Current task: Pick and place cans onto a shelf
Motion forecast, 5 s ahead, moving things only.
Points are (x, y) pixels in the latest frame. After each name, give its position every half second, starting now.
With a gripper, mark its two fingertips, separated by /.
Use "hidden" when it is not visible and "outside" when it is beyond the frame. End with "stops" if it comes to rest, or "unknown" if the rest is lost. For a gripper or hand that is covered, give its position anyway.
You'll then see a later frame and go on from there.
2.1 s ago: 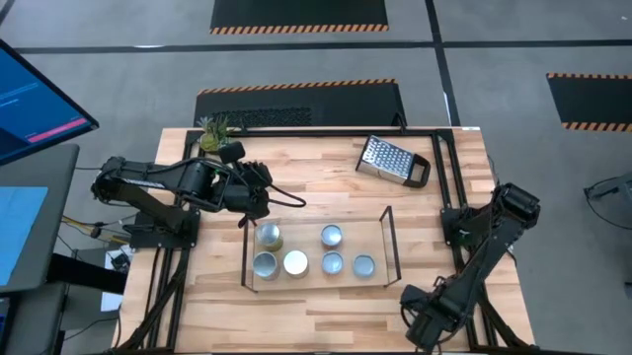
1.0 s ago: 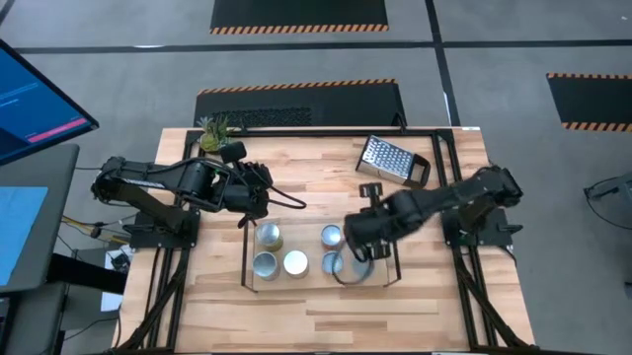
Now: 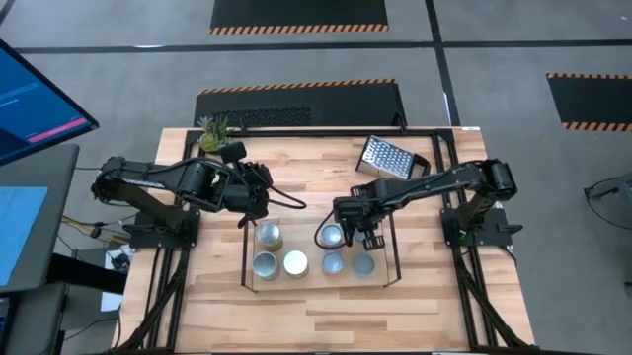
robot's left gripper: (263, 170)/(264, 174) (263, 170)/(264, 175) (264, 171)/(265, 175) (264, 171)/(265, 175) (269, 154)/(271, 158) (281, 151)/(282, 155) (281, 151)/(282, 156) (282, 155)/(284, 159) stops
robot's right gripper: (361, 225)/(360, 223) (360, 226)/(360, 224) (360, 226)/(359, 222) (359, 226)/(359, 221) (359, 218)/(359, 213) (367, 209)/(367, 204) (366, 180)/(367, 175) (368, 157)/(369, 151) (370, 159)/(372, 154) (365, 195)/(364, 189) (366, 206)/(365, 201)

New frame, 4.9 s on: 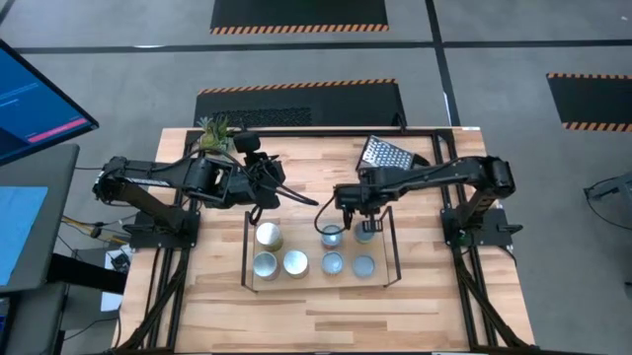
robot's left gripper: (278, 156)/(279, 160) (278, 156)/(279, 160) (278, 156)/(279, 160) (279, 158)/(280, 163) (279, 158)/(280, 163) (279, 158)/(280, 163) (279, 158)/(280, 163) (279, 158)/(280, 163) (279, 158)/(280, 163) (263, 168)/(263, 172) (244, 178)/(246, 183)
robot's right gripper: (365, 204)/(365, 199) (367, 214)/(367, 209) (366, 218)/(365, 213) (364, 215)/(364, 210) (365, 218)/(365, 213) (365, 220)/(365, 215) (363, 223)/(363, 218) (363, 227)/(362, 222) (359, 214)/(358, 208) (366, 207)/(366, 201) (391, 214)/(390, 207)

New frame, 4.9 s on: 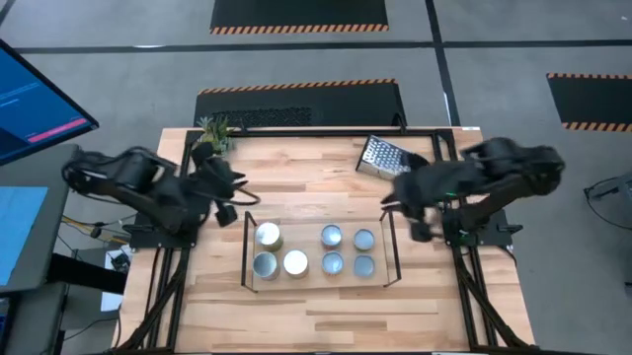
robot's left gripper: (246, 176)/(248, 180) (236, 201)/(235, 206) (239, 207)/(237, 211) (247, 212)/(246, 215) (248, 214)/(247, 217) stops
robot's right gripper: (382, 210)/(381, 203) (410, 235)/(407, 228) (431, 242)/(427, 236) (421, 247)/(417, 242) (405, 240)/(402, 234) (400, 234)/(398, 229) stops

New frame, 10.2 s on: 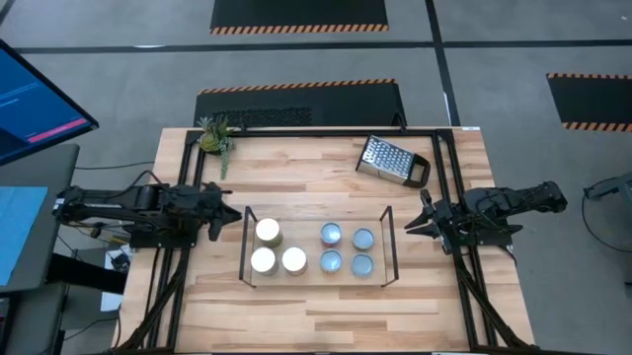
robot's left gripper: (242, 215)/(243, 217) (239, 205)/(240, 208) (233, 206)/(233, 209) (241, 214)/(240, 217) (244, 214)/(244, 218) (242, 222)/(240, 226) (231, 223)/(229, 227) (237, 226)/(235, 230) (238, 227)/(237, 231) (243, 231)/(241, 235) (243, 231)/(241, 234)
robot's right gripper: (407, 233)/(405, 228) (407, 233)/(404, 228) (407, 233)/(404, 228) (402, 219)/(402, 214) (408, 219)/(406, 214) (405, 236)/(403, 231) (418, 241)/(415, 235) stops

